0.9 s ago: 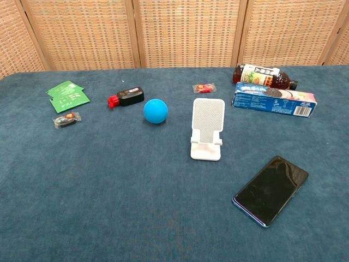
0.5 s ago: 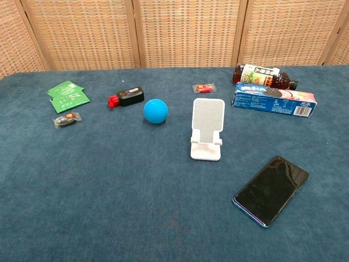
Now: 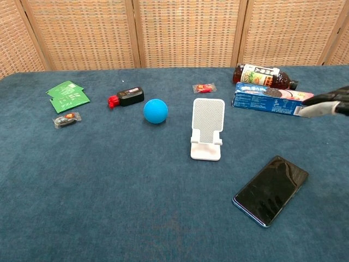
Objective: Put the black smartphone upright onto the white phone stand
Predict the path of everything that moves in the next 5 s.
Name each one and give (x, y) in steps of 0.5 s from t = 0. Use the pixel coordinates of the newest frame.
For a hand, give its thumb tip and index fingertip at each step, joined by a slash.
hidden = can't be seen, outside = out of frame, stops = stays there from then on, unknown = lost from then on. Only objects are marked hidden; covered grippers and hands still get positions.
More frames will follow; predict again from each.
black smartphone: (271, 190) (271, 190) (273, 190) (277, 190) (277, 165) (253, 101) (236, 71) (228, 85) (221, 98) (216, 103) (215, 104)
five-fingered robot hand: (348, 158)/(300, 112) (326, 194)/(265, 148) (309, 214)/(244, 172) (303, 213)/(247, 177) (296, 188)/(246, 158) (273, 121)/(222, 99) (254, 90)/(204, 80) (244, 104)/(195, 106) (238, 117)/(189, 122) (235, 121)/(182, 126) (236, 121)/(177, 125)

